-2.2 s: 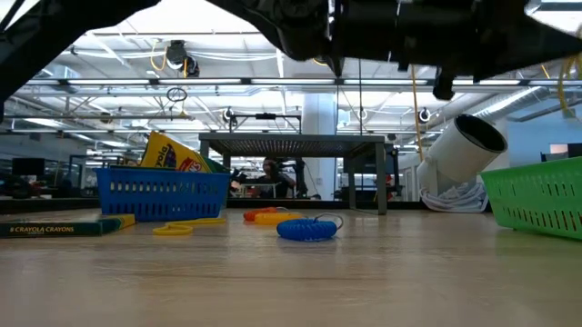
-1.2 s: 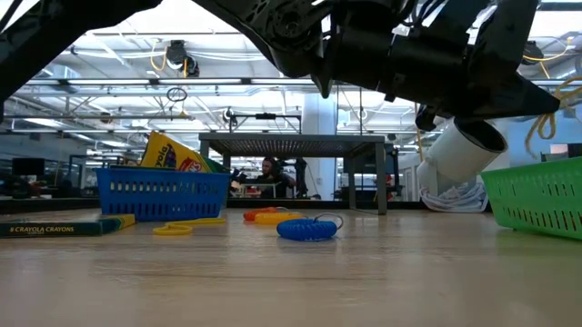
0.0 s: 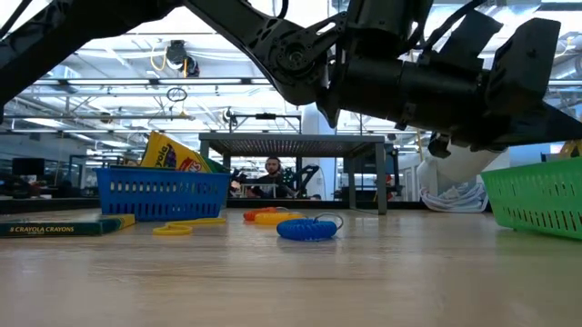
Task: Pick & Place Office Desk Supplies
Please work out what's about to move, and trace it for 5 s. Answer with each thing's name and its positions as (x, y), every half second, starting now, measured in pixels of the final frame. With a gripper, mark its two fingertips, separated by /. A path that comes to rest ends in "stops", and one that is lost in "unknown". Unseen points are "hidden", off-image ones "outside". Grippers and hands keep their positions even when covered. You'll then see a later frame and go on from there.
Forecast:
robot's left gripper: outside (580, 126)/outside outside outside outside outside outside outside outside outside outside
robot's right gripper: outside outside outside outside outside outside outside outside outside (313, 17)/(307, 35) (290, 67)/(286, 72)

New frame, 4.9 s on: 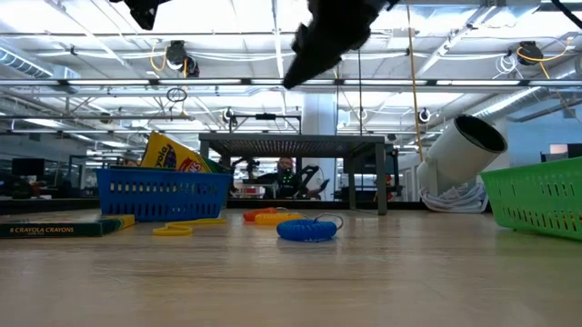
blue coil keychain: (307, 229) (307, 229) (307, 229) (308, 229) (311, 229) (314, 229) (316, 228) (208, 32) hidden hidden hidden
robot's right gripper: (288, 67)/(284, 75) (296, 63)/(282, 72) (301, 133)/(284, 135) (308, 182)/(295, 180) (313, 222)/(301, 216) (308, 235)/(298, 229) (291, 225)/(290, 224) (194, 7)/(194, 8) outside outside outside

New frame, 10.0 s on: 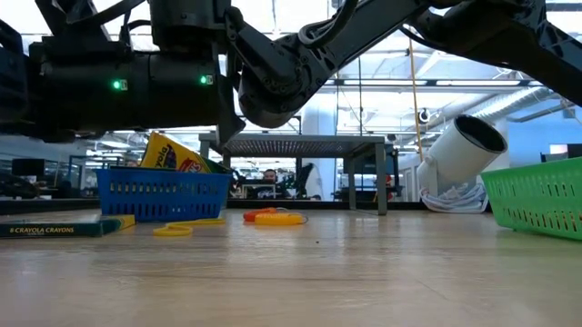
robot's right gripper: outside outside outside outside/(3, 3) (115, 16)/(132, 20) outside outside/(297, 4) (297, 58)/(293, 64) (313, 124)/(301, 129) (262, 126)/(258, 131) (261, 165)/(258, 167)

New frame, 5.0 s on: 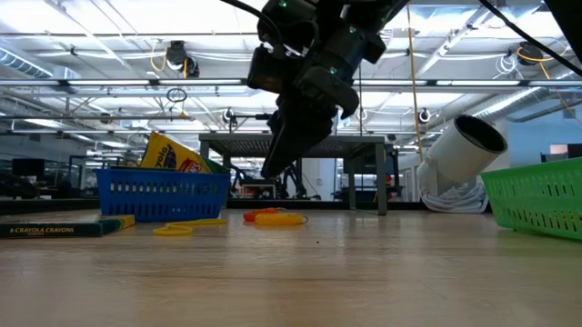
yellow coil keychain: (279, 219) (279, 219) (279, 219) (283, 219) (270, 220) (246, 185) (221, 54) hidden (212, 9) (212, 8) (219, 11)
robot's left gripper: outside outside outside outside outside outside outside outside outside outside (215, 23)/(209, 22)
robot's right gripper: (261, 165)/(258, 167) (271, 195)/(268, 195) (271, 205)/(268, 205) (282, 220)/(280, 219) (274, 214)/(274, 214) (237, 168)/(237, 168) outside outside outside outside outside

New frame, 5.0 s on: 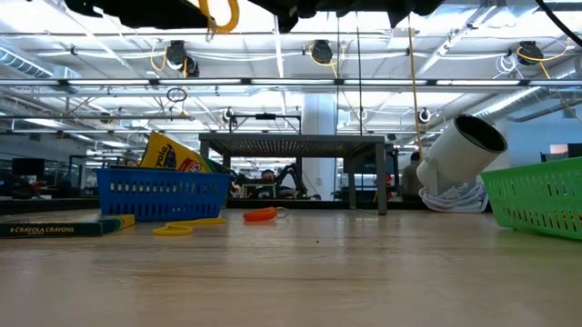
yellow coil keychain: (219, 11) (222, 3) (223, 2) (223, 1) (224, 1) (222, 1) (210, 2) (214, 5) stops
robot's left gripper: (215, 23)/(209, 22) (225, 19)/(219, 17) (223, 4)/(217, 1) outside outside (204, 21)/(196, 20) (213, 26)/(206, 28) (215, 8)/(210, 9) (230, 9)/(227, 9) (227, 1)/(227, 1) (226, 7)/(226, 7)

